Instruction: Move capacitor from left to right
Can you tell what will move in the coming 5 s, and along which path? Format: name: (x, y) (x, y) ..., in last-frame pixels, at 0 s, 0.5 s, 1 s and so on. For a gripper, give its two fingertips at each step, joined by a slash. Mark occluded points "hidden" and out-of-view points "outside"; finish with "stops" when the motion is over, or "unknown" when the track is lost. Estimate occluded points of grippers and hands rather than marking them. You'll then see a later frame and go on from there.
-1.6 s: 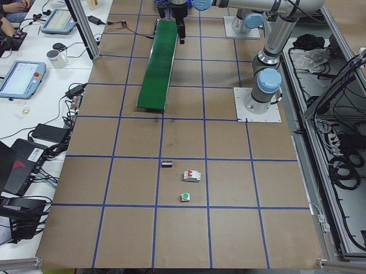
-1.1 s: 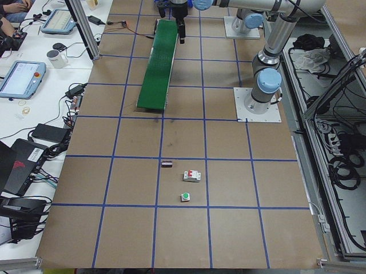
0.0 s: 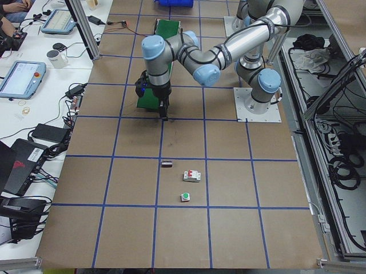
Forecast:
dark cylindrical capacitor: (166, 164) (166, 164) (166, 164) (166, 164) (166, 164) (166, 164) (167, 164) (166, 160) (160, 135) (155, 109) (150, 90)
robot's left gripper: (166, 120)/(167, 106) (163, 157)/(164, 141) (157, 163)/(158, 147) (159, 170)/(161, 154) (168, 171)/(168, 155) (169, 171)/(169, 156) (169, 169)/(169, 159) (170, 168)/(170, 162) (163, 147)/(164, 142) (155, 107)/(156, 103) (153, 92)/(154, 87)

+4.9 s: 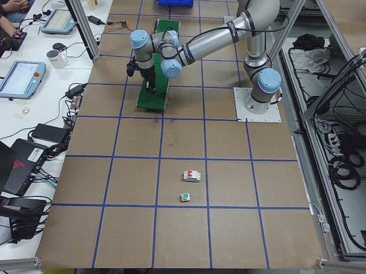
dark cylindrical capacitor: (150, 90) (150, 89) (150, 89) (150, 88) (151, 84) (153, 79) (154, 74) (155, 69) (156, 64) (157, 59) (158, 55)
robot's left gripper: (153, 94)/(154, 89) (154, 91)/(154, 87) (153, 92)/(153, 87) (152, 91)/(153, 87) (151, 88)/(153, 76) (161, 69)/(162, 57) (170, 45)/(172, 33) (167, 39)/(168, 28) stops
robot's right gripper: outside (179, 4)/outside (172, 13)/(172, 4) (170, 21)/(170, 13) (166, 24)/(166, 17) (165, 28)/(165, 22) (164, 30)/(164, 25) stops

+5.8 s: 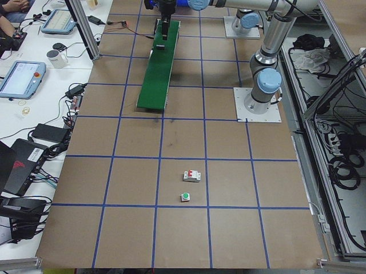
dark cylindrical capacitor: (160, 47) (161, 43) (162, 39) (163, 37) hidden hidden hidden hidden hidden hidden hidden
robot's right gripper: (165, 31)/(165, 26) (164, 32)/(165, 28) (163, 33)/(165, 29) (163, 34)/(166, 30) (164, 32)/(166, 30) (164, 23)/(165, 21) (165, 1)/outside outside outside outside outside

